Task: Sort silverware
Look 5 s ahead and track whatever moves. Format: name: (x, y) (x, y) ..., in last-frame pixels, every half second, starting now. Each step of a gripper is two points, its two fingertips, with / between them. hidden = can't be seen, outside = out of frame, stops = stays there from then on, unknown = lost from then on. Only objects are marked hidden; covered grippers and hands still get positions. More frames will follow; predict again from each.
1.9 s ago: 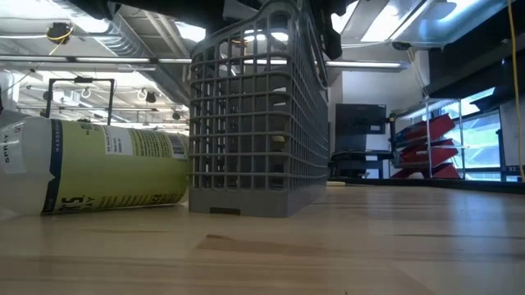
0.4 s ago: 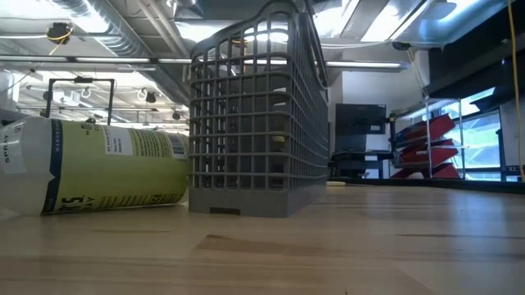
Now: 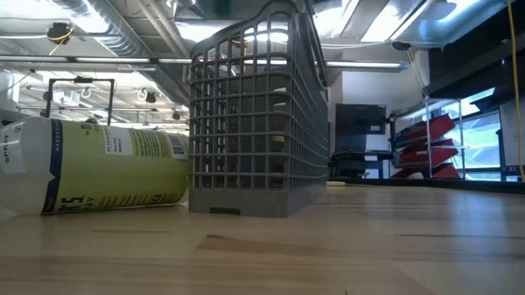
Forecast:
green-handled gold utensil: hidden (266, 3) (250, 12) (243, 25) (241, 41) (247, 78) (255, 101) stops
robot's right gripper: outside outside outside outside outside outside outside (458, 22)/(450, 35) outside outside outside

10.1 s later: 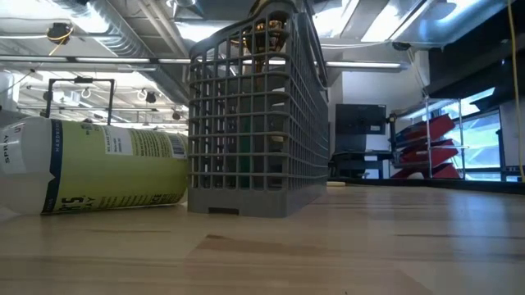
gold utensil: hidden hidden hidden hidden hidden hidden hidden hidden (259, 31) (262, 35) (261, 49)
robot's left gripper: outside outside outside outside outside outside outside outside (237, 0)/(237, 0) (247, 9)/(247, 9) (259, 45)/(259, 45)

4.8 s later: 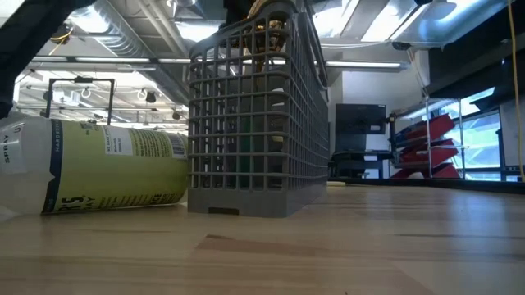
gold utensil: (262, 45) (258, 56) (261, 48) (264, 39) (264, 43) (261, 51) (254, 61) (253, 66) (254, 66) (259, 66) (263, 66)
robot's left gripper: (256, 35)/(256, 35) (268, 55)/(268, 55) (279, 60)/(282, 55) outside (286, 38)/(286, 37) (257, 73)/(257, 73) (253, 90)/(254, 89) (263, 105)/(264, 103) (273, 98)/(274, 96) (290, 96)/(291, 93) (307, 79)/(309, 77)

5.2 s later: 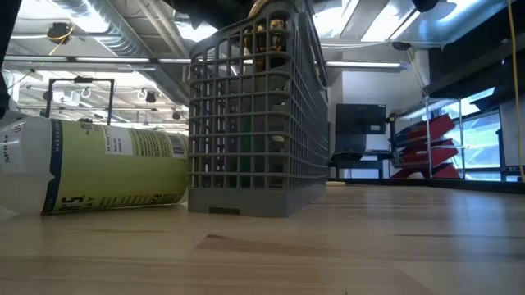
gold utensil: (264, 66) (263, 69) (261, 77) (260, 87) (259, 95) (258, 100) (256, 106) stops
robot's left gripper: (312, 70)/(315, 67) (296, 48)/(298, 45) (260, 66)/(258, 64) (257, 89)/(255, 91) (275, 86)/(274, 86) (292, 103)/(292, 103) (311, 69)/(312, 68) (313, 38)/(315, 36) outside outside outside

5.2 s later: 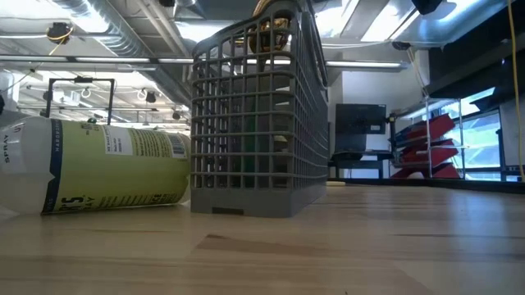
robot's left gripper: outside outside (208, 12)/(206, 4) (209, 18)/(208, 10) (216, 37)/(215, 30) (226, 61)/(226, 58) stops
robot's right gripper: outside outside outside outside outside (354, 46)/(360, 45) (345, 153)/(346, 152) (334, 168)/(333, 167) (343, 187)/(342, 185) (336, 186)/(335, 185) (338, 185)/(338, 185)

